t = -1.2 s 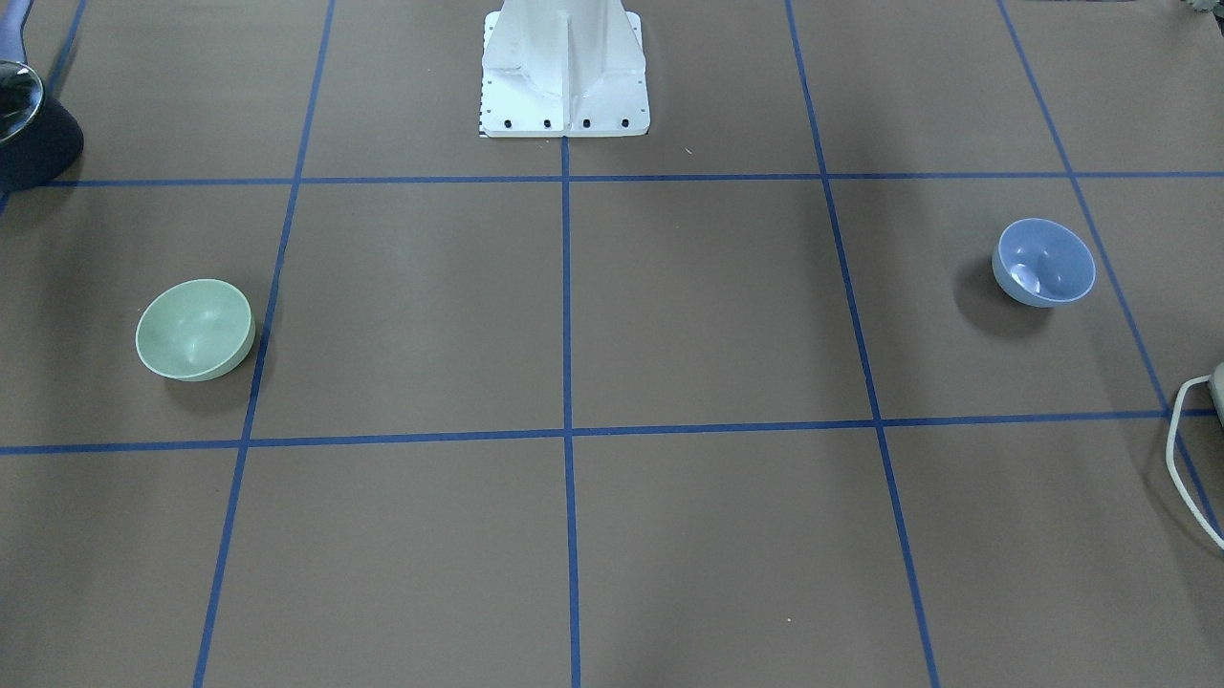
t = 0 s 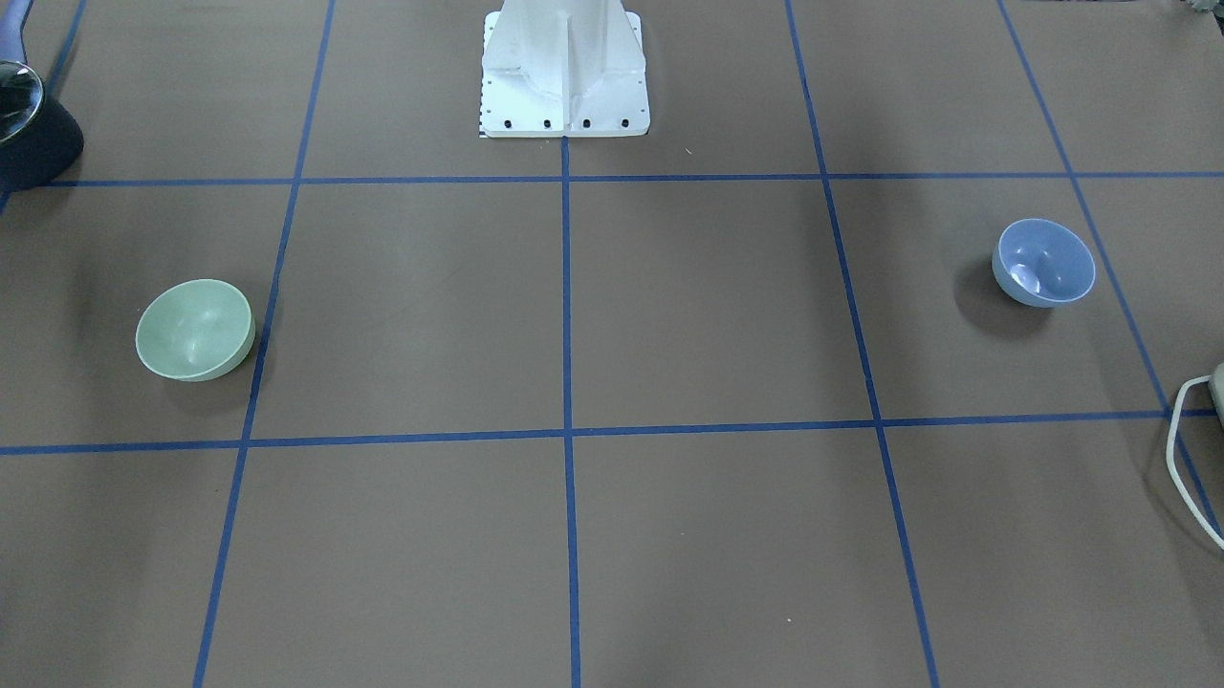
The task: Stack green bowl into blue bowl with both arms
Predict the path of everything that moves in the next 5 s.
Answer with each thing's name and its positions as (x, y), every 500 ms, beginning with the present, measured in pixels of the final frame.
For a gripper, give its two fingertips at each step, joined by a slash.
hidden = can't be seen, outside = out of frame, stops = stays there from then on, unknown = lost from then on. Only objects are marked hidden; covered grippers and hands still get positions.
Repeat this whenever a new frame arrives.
robot's left gripper: outside outside outside/(1197, 254) (1189, 289)/(1129, 286) (1147, 299)/(1090, 297) (1130, 299)/(1074, 296) (1125, 289)/(1069, 286) (1123, 279)/(1068, 276) (1109, 279)/(1060, 276) (1092, 282)/(1066, 280) (1084, 282)/(1072, 281)
robot's right gripper: outside (62, 364)/outside (139, 344)/(65, 354) (160, 334)/(90, 344) (169, 327)/(100, 337) (168, 325)/(98, 334) (170, 323)/(100, 331) (172, 321)/(103, 329) (174, 322)/(109, 330) (160, 329)/(143, 331) (156, 330)/(147, 332)

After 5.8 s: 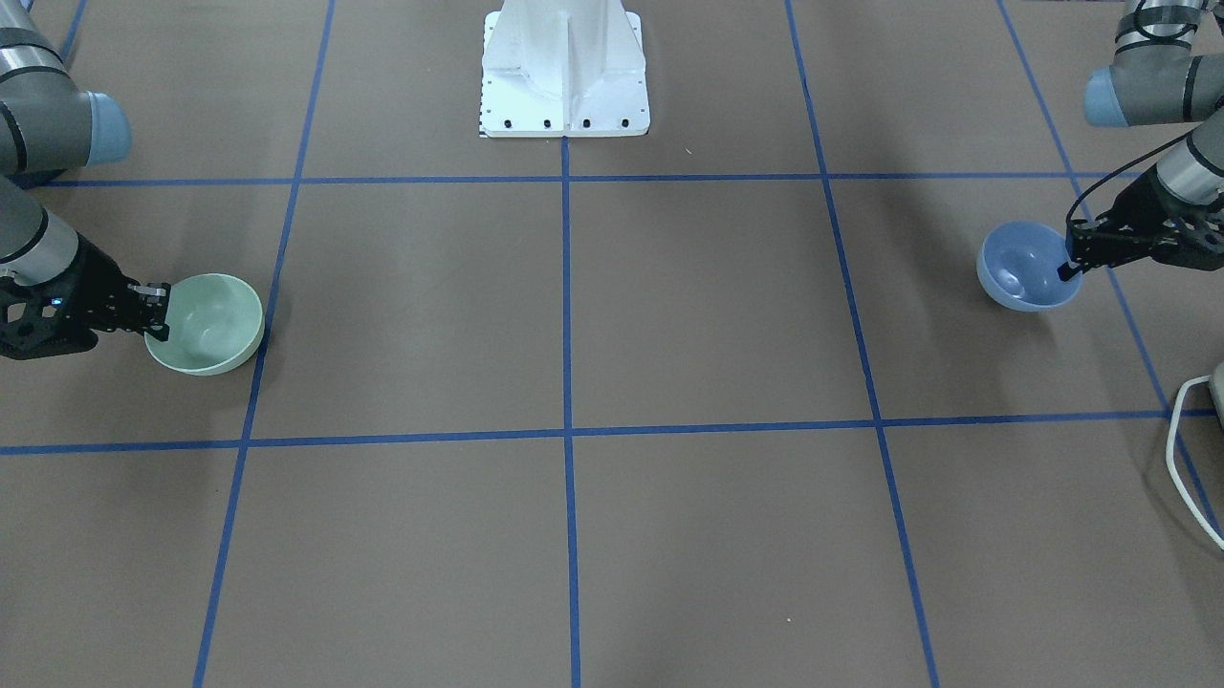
green bowl: (205, 325) (261, 337) (317, 349) (361, 355) (394, 355) (427, 355) (438, 353) (475, 334) (526, 306) (569, 283) (564, 284)
blue bowl: (1029, 266) (914, 279) (798, 293) (705, 302) (633, 305) (562, 308) stops
robot's left gripper: (1052, 273)/(1049, 273) (997, 293)/(994, 293) (819, 307)/(816, 307) (667, 300)/(664, 300) (623, 310)/(620, 310) (612, 311)/(608, 311) (618, 310)/(596, 309) (720, 304)/(656, 298) (976, 308)/(911, 292) (1211, 277)/(1143, 256) outside/(1210, 235)
robot's right gripper: (174, 341)/(170, 342) (210, 355)/(206, 355) (290, 361)/(286, 361) (353, 358)/(349, 358) (378, 360)/(374, 360) (381, 362)/(377, 361) (386, 360)/(382, 360) (445, 340)/(441, 340) (522, 302)/(518, 302) stops

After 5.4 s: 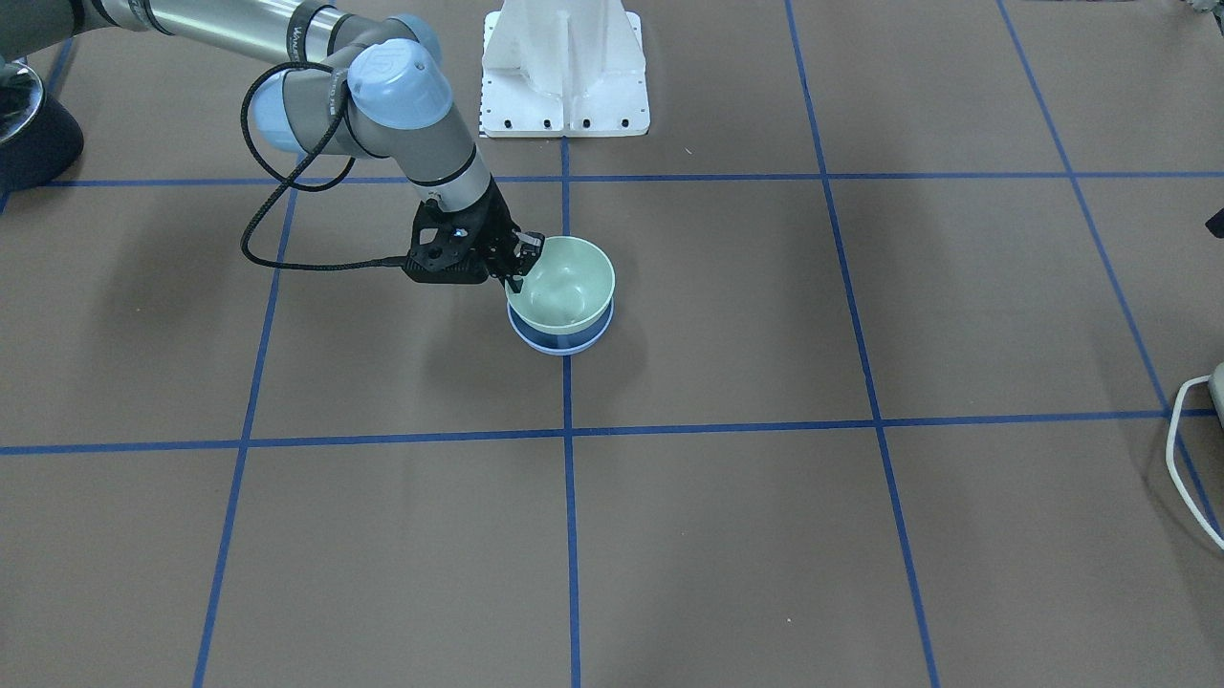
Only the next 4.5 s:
robot's left gripper: outside/(1216, 231) outside/(1218, 229) outside/(1220, 224) outside/(1220, 222) outside/(1221, 222) outside/(1221, 222) outside/(1221, 221) outside/(1221, 211) outside outside
robot's right gripper: (520, 294)/(516, 294) (516, 300)/(512, 300) (516, 302)/(512, 302) (519, 308)/(516, 308) (521, 310)/(518, 310) (539, 308)/(504, 307) (527, 325)/(461, 323) (376, 393)/(302, 393) (131, 468)/(45, 476) outside

